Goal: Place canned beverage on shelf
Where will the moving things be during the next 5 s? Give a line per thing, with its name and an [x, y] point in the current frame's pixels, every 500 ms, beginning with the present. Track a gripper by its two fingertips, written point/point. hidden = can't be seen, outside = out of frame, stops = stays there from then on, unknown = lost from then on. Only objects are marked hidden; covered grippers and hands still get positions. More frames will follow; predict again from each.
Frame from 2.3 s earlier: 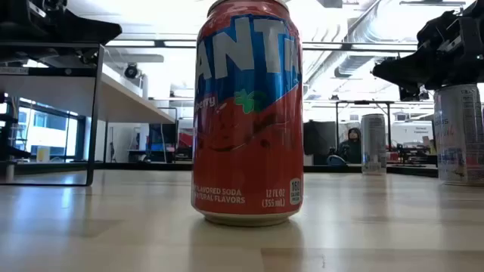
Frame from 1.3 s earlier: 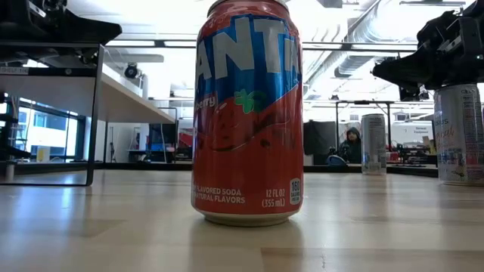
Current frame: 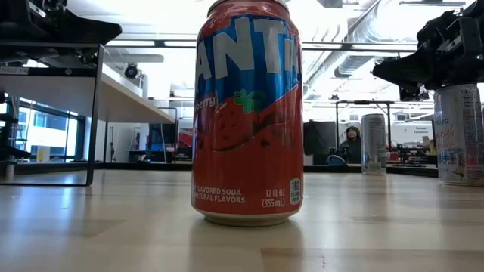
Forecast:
robot's left gripper: [120, 19]/[119, 18] [120, 19]/[119, 18] [120, 19]/[119, 18] [120, 19]/[119, 18] [120, 19]/[119, 18] [120, 19]/[119, 18] [120, 19]/[119, 18] outside outside outside outside
robot's right gripper: [373, 73]/[372, 74] [373, 75]/[373, 75] [374, 47]/[373, 48] [372, 24]/[372, 24] [342, 0]/[342, 0] outside/[311, 3] [292, 31]/[285, 50] [288, 58]/[286, 67] [289, 80]/[288, 88] [274, 118]/[272, 122] [256, 125]/[257, 128]

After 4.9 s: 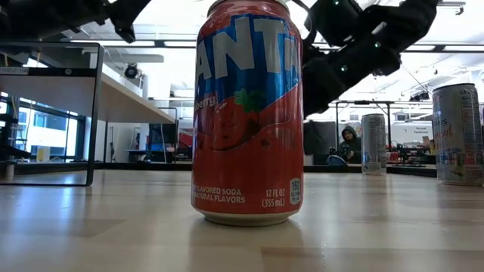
red Fanta can: hidden hidden hidden hidden hidden hidden hidden hidden hidden [179, 51] [145, 49]
robot's left gripper: outside outside outside [220, 26]/[216, 13] [223, 39]/[221, 22] [225, 66]/[223, 59] [237, 76]/[236, 73] [241, 76]/[240, 71] [230, 61]/[227, 53] [191, 16]/[185, 4] [150, 32]/[145, 25]
robot's right gripper: [264, 124]/[263, 128] [238, 133]/[241, 136] [228, 142]/[232, 145] [230, 145]/[232, 146] [239, 138]/[241, 133] [234, 118]/[235, 116] [227, 106]/[229, 107] [226, 104]/[228, 106] [229, 85]/[230, 91] [264, 18]/[267, 31] [286, 8]/[285, 24]

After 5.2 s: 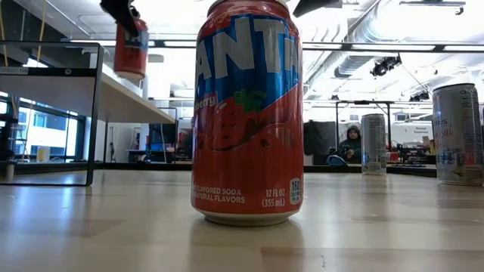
red Fanta can: [132, 48] [99, 50] [78, 53] [78, 60] [78, 62] [79, 63] stops
robot's left gripper: [141, 36]/[136, 29] [115, 38]/[107, 29] [90, 37]/[80, 27] [91, 49]/[83, 39] [88, 48]/[85, 40] [90, 53]/[87, 45] [85, 55]/[84, 46] stops
robot's right gripper: outside/[294, 18] outside/[297, 13] outside outside outside/[266, 7] outside/[265, 9] outside/[268, 11] outside/[267, 15] stops

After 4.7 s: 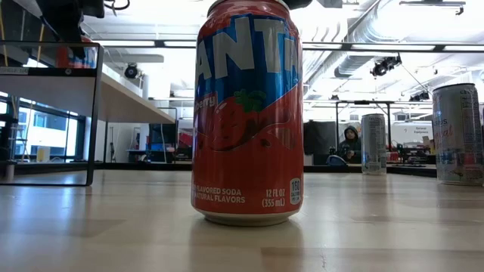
robot's left gripper: [84, 58]/[81, 49] [89, 50]/[87, 39] [96, 31]/[95, 17] outside outside outside outside outside outside outside outside
robot's right gripper: outside/[265, 16] outside/[266, 16] outside/[266, 16] outside/[265, 14] outside outside outside outside outside/[260, 9] outside/[266, 38] [208, 64]/[249, 96]

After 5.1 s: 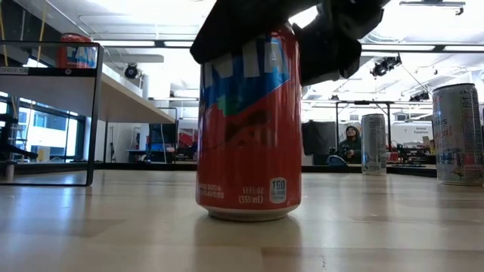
red Fanta can: [249, 116] [225, 115] [171, 77] [180, 99] [188, 122] [193, 135] stops
robot's left gripper: outside outside outside outside outside outside outside outside [210, 19]/[179, 5] [223, 56]/[176, 57] [221, 78]/[170, 81]
robot's right gripper: [204, 63]/[247, 97] [188, 58]/[215, 89] [162, 16]/[150, 57] [202, 59]/[166, 62] [201, 82]/[174, 91] [197, 114]/[169, 125] [229, 90]/[197, 104] outside/[241, 35] outside outside outside

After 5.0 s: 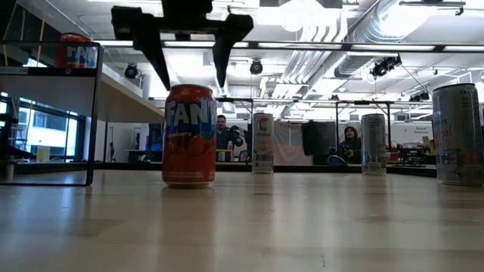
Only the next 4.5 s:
red Fanta can: [190, 136] [192, 136] [194, 136] [194, 135] [190, 134] [176, 54] [144, 32] [135, 56] [135, 59] [122, 56]
robot's left gripper: [221, 78]/[170, 81] [222, 91]/[170, 93] [222, 118]/[170, 118] [220, 125]/[169, 124] [215, 120]/[169, 118] [195, 51]/[159, 41] [152, 29]/[138, 21] [140, 51]/[129, 44] [140, 53]/[128, 43] [127, 55]/[115, 42]

